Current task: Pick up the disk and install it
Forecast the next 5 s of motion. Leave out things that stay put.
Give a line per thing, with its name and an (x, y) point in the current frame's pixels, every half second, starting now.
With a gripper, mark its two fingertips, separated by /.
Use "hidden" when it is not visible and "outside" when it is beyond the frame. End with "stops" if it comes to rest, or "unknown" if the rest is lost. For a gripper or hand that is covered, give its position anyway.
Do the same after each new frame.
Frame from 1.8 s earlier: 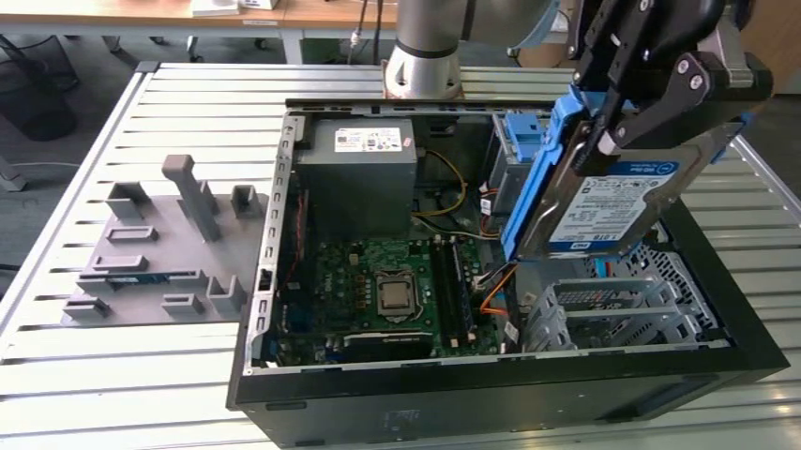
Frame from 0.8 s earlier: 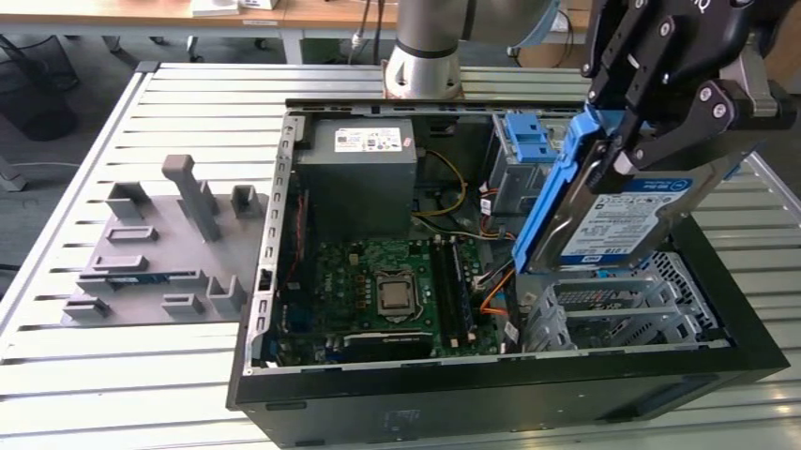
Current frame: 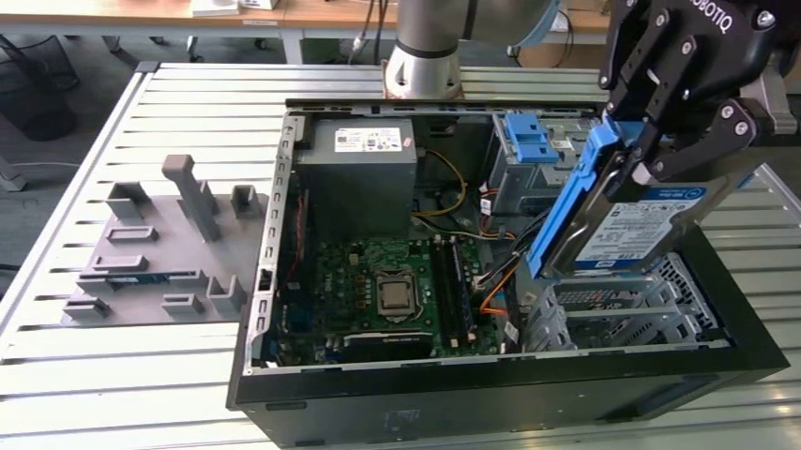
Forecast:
hard disk in blue caddy: (642, 201) (646, 204) (649, 206) (652, 209) (655, 211) (656, 215) stops
gripper: (604, 164)/(619, 193) (616, 169)/(632, 197) (619, 170)/(635, 199) (622, 171)/(638, 199) (624, 174)/(640, 202) (624, 178)/(640, 207) stops

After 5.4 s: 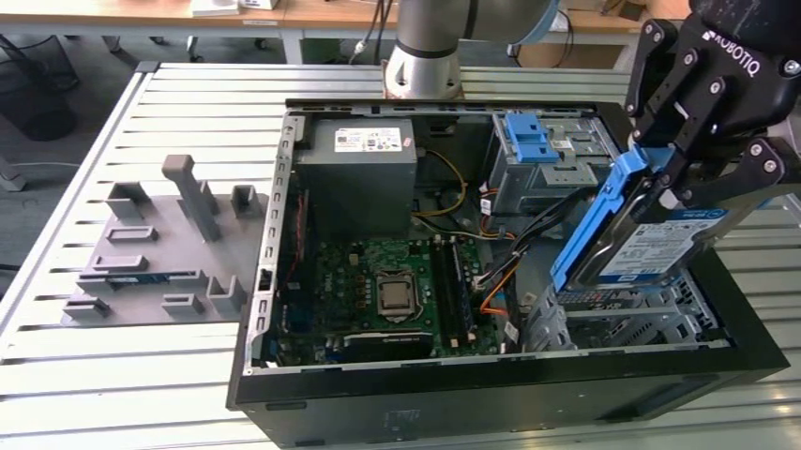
hard disk in blue caddy: (660, 221) (660, 224) (661, 226) (660, 227) (660, 229) (660, 231) (660, 233) (660, 236) stops
gripper: (629, 185)/(645, 214) (630, 186)/(647, 215) (631, 189)/(647, 217) (630, 190)/(646, 219) (630, 192)/(647, 221) (632, 194)/(648, 223) (633, 197)/(649, 226) (634, 200)/(650, 229) stops

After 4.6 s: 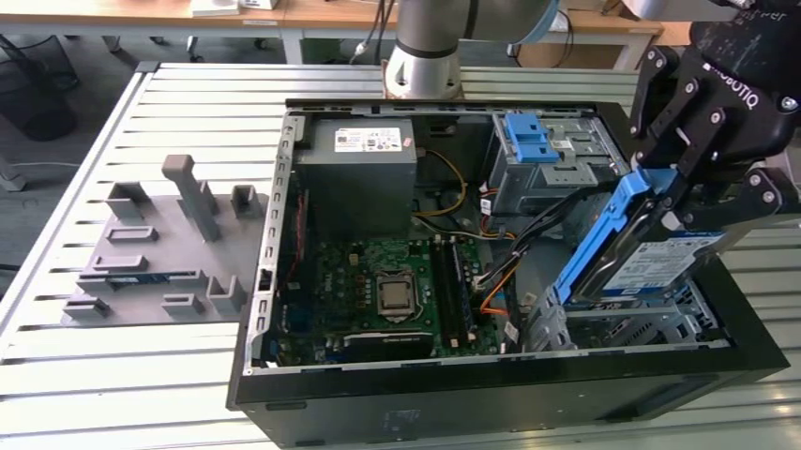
hard disk in blue caddy: (658, 240) (657, 242) (657, 243) (656, 245) (654, 247) (652, 249) (649, 252) (646, 255) (644, 258) (642, 261) (640, 264)
gripper: (633, 203)/(649, 232) (632, 204)/(648, 234) (632, 206)/(648, 235) (631, 208)/(647, 237) (630, 210)/(646, 239) (629, 213)/(644, 242) (627, 216)/(642, 245) (625, 219)/(640, 248) (623, 223)/(638, 252) (621, 225)/(636, 254) (619, 228)/(634, 257)

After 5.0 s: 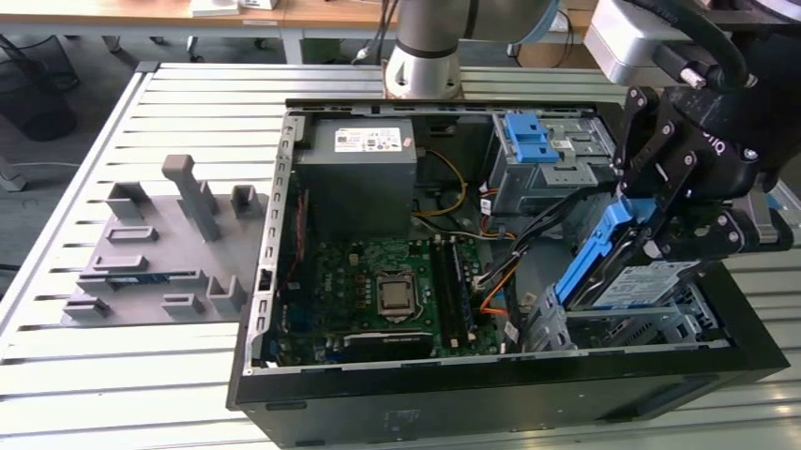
hard disk in blue caddy: (640, 264) (637, 266) (635, 269) (633, 271) (630, 274) (628, 277) (625, 280) (623, 284) (620, 287) (618, 291) (615, 294)
gripper: (619, 228)/(634, 257) (617, 231)/(632, 260) (615, 234)/(629, 262) (613, 236)/(627, 265) (612, 239)/(625, 267) (609, 242)/(623, 270) (607, 246)/(619, 274) (604, 250)/(617, 278) (602, 253)/(614, 281) (599, 257)/(611, 284) (597, 260)/(609, 288)

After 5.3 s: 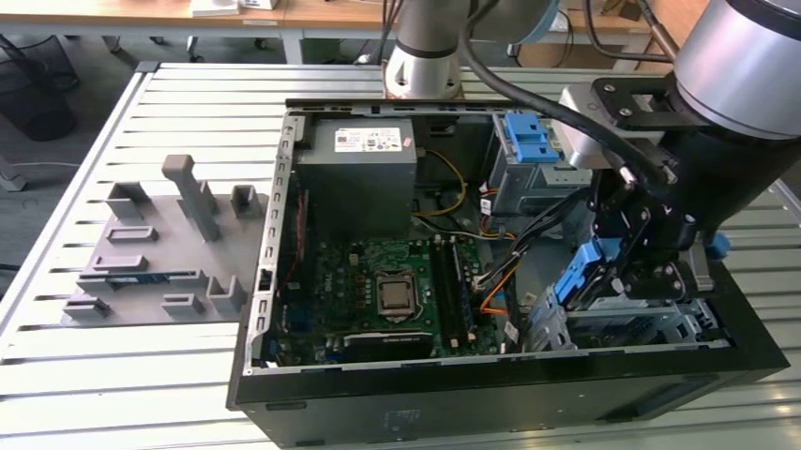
hard disk in blue caddy: (613, 296) (609, 302) (603, 308) (598, 315) (592, 323) stops
gripper: (596, 262)/(607, 290) (590, 271)/(601, 298) (588, 273)/(599, 300) (590, 265)/(604, 300) (590, 265)/(604, 300) (591, 267)/(603, 297) (594, 277)/(599, 288) (596, 282)/(597, 283) stops

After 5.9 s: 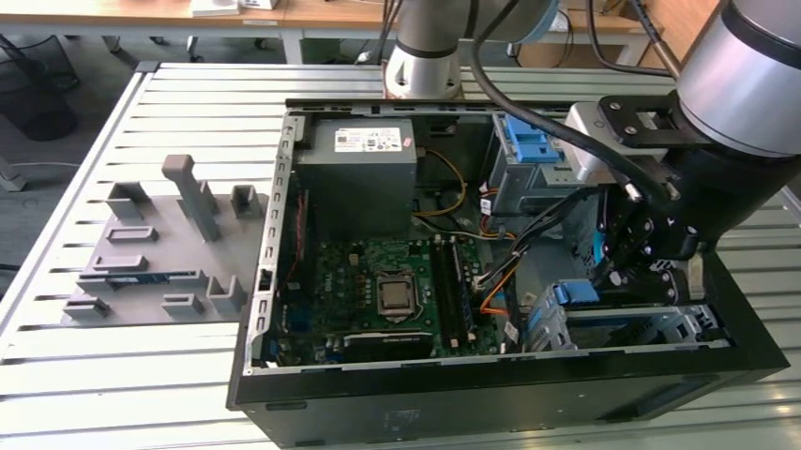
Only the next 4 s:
gripper: (605, 282)/(606, 282) (612, 281)/(613, 282) (621, 281)/(622, 282) (630, 280)/(631, 281) (632, 280)/(633, 281) (635, 278)/(635, 278) (638, 274)/(639, 274) stops

